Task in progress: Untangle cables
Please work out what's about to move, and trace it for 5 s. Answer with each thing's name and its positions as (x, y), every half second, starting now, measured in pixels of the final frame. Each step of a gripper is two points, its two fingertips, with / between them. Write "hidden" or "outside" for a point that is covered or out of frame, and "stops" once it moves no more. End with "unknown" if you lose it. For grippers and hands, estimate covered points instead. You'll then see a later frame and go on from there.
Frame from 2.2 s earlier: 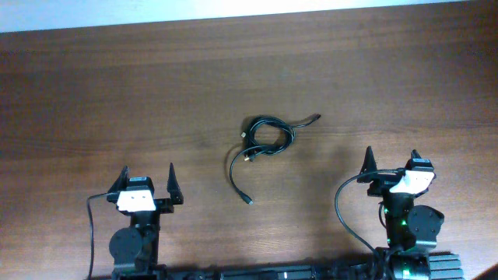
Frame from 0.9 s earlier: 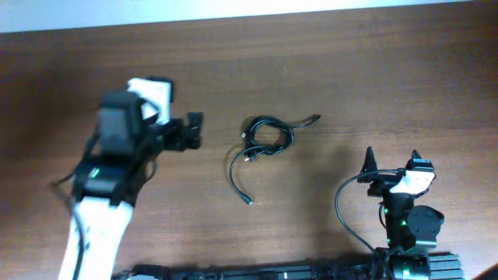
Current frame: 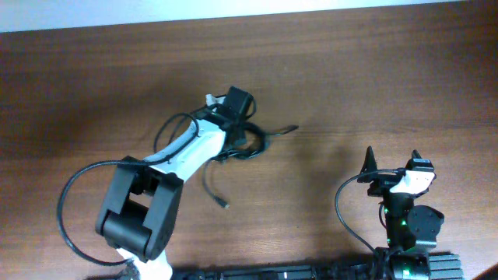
thick black cable: (244, 143) (204, 151) (204, 151) (227, 145) (219, 124) (210, 98) (217, 113) (229, 129) (227, 123) (218, 112) (230, 117)
black cable with silver plug: (235, 152) (192, 159) (192, 159) (224, 159) (218, 138) (211, 114) (215, 127) (223, 142) (225, 136) (219, 124) (230, 126)
thin black cable: (241, 143) (201, 151) (201, 151) (225, 149) (217, 128) (209, 104) (215, 117) (227, 131) (226, 126) (216, 116) (227, 121)
robot's left gripper: (226, 137)/(226, 137) (168, 135)/(201, 134) (182, 146)/(192, 145) (204, 165)/(222, 144) (208, 146)/(210, 146) (184, 107)/(185, 107) (193, 108)/(194, 109) (201, 117)/(201, 117) (208, 115)/(208, 115) (187, 111)/(188, 111) (200, 113)/(201, 113)
robot's right gripper: (370, 149)/(411, 152) (370, 149)/(411, 152) (370, 149)/(411, 152) (370, 149)/(411, 152) (370, 149)/(411, 152) (353, 148)/(378, 149) (280, 111)/(287, 118) (227, 118)/(227, 118) (245, 112)/(256, 111) (211, 155)/(225, 143) (222, 148)/(222, 147)

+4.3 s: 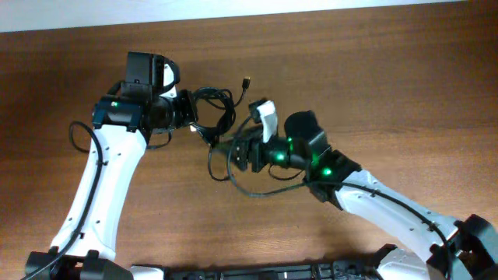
thick black cable: (213, 110) (225, 115) (237, 119) (247, 123) (212, 100) (220, 103) (230, 117) (246, 144) (252, 122) (253, 121) (226, 126)
black cable with silver plug: (215, 123) (225, 125) (236, 127) (246, 129) (215, 101) (224, 101) (237, 119) (251, 149) (253, 132) (252, 132) (219, 135)
thin black cable: (212, 114) (223, 119) (234, 124) (244, 128) (211, 105) (219, 105) (226, 122) (243, 146) (254, 124) (254, 122) (223, 124)
robot's left gripper: (192, 111)/(192, 111) (194, 112)/(194, 112) (202, 113)/(202, 113) (237, 121)/(237, 121) (191, 112)/(192, 112) (204, 114)/(204, 113) (209, 115)/(210, 115) (234, 133)/(234, 133) (204, 125)/(240, 120) (233, 140)/(254, 119) (206, 131)/(207, 131)
robot's right gripper: (220, 145)/(233, 135) (216, 151)/(226, 145) (236, 129)/(236, 129) (243, 122)/(247, 122) (258, 119)/(274, 125) (248, 118)/(271, 132) (262, 123)/(276, 117) (248, 139)/(253, 129) (261, 112)/(261, 112) (259, 114)/(259, 114) (250, 117)/(267, 114)

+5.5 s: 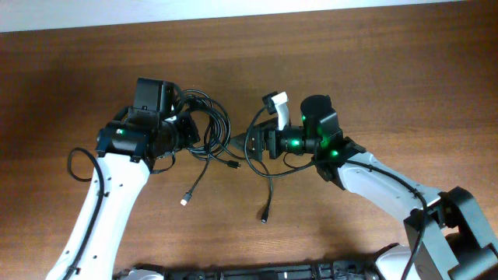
thick black cable: (212, 131) (212, 128) (214, 133) (226, 128) (236, 128) (223, 126) (235, 142) (244, 143) (245, 137) stops
black cable with silver plug: (205, 140) (210, 137) (216, 139) (228, 141) (238, 142) (229, 139) (238, 155) (243, 156) (241, 148) (239, 141) (254, 135)
thin black cable: (209, 129) (210, 126) (213, 131) (226, 132) (235, 133) (224, 135) (233, 152) (238, 155) (234, 152) (228, 154) (228, 155)
robot's left gripper: (187, 133)/(188, 133) (196, 130)/(197, 129) (189, 129)/(190, 129) (218, 130)/(219, 130) (234, 128)/(235, 128) (199, 118)/(199, 118) (235, 144)/(236, 145) (230, 152)/(231, 153) (197, 128)/(230, 123) (160, 124)/(186, 99) (172, 121)/(204, 108)
robot's right gripper: (233, 141)/(247, 131) (209, 162)/(217, 151) (220, 151)/(221, 150) (226, 124)/(227, 124) (230, 119)/(231, 119) (256, 98)/(265, 95) (235, 116)/(248, 101) (299, 86)/(327, 84) (277, 111)/(293, 104) (236, 156)/(254, 134) (229, 154)/(229, 154)

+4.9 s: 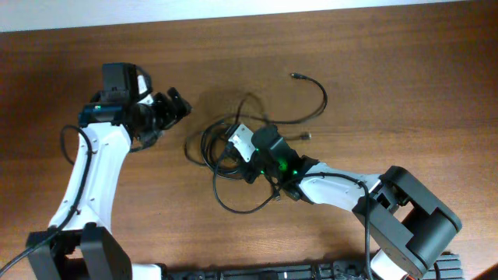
thick black cable: (244, 135) (246, 137) (243, 140) (233, 130) (229, 126) stops
black cable with silver plug: (253, 134) (258, 138) (255, 138) (381, 95) (439, 66) (446, 59) (455, 57) stops
thin black cable: (227, 154) (230, 157) (229, 159) (223, 143) (220, 137) (220, 137) (220, 137) (220, 136) (222, 135) (224, 135) (226, 135)
robot's left gripper: (163, 130)/(190, 107) (189, 124)/(218, 126) (197, 132)/(211, 133) (157, 140)/(171, 139) (150, 142)/(183, 136) (150, 142)/(183, 136) (150, 142)/(183, 136) (164, 125)/(195, 116) (156, 123)/(188, 116) (155, 121)/(188, 114) (157, 118)/(186, 112)
robot's right gripper: (229, 154)/(230, 153) (232, 159)/(232, 159) (234, 138)/(234, 138) (453, 24)/(453, 24) (466, 49)/(466, 49) (411, 50)/(444, 60) (290, 66)/(313, 76) (220, 128)/(233, 123) (223, 134)/(239, 130) (224, 123)/(241, 120) (234, 133)/(234, 133)

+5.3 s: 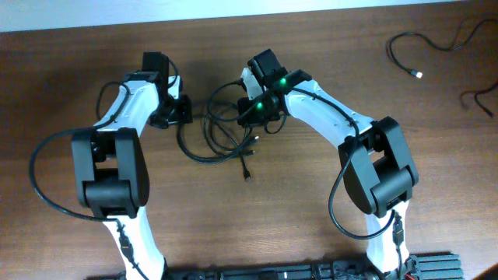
thick black cable: (230, 126) (237, 117) (236, 110) (233, 111) (230, 111) (251, 121) (272, 131) (272, 131) (273, 132) (288, 111) (317, 65)
thin black cable: (227, 135) (237, 124) (232, 123) (230, 123) (229, 124) (342, 122) (455, 121) (449, 146) (444, 167) stops
robot's left gripper: (175, 122)/(193, 119) (178, 121)/(178, 121) (161, 124)/(194, 121) (161, 124)/(194, 121) (159, 106)/(193, 102) stops
robot's right gripper: (239, 122)/(240, 122) (410, 38)/(410, 38) (281, 85)/(293, 84) (245, 117)/(259, 120) (252, 121)/(252, 121) (386, 15)/(386, 15) (496, 56)/(496, 56) (447, 134)/(447, 134) (297, 107)/(324, 107) (300, 116)/(300, 116) (353, 47)/(353, 47)

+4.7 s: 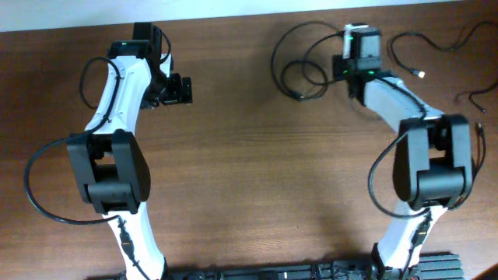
robot's left gripper: (156, 106)/(190, 101) (156, 105)/(190, 101) (156, 105)/(190, 101) (156, 105)/(190, 101) (156, 105)/(190, 101) (155, 105)/(190, 100) (155, 105)/(190, 100) (155, 105)/(190, 100) (163, 92)/(198, 89) (140, 148)/(183, 149) (130, 167)/(172, 164)
robot's right gripper: (346, 57)/(346, 57) (341, 44)/(341, 44) outside (386, 2)/outside (386, 107)/(441, 101) (365, 146)/(412, 141) (358, 152)/(399, 149) stops

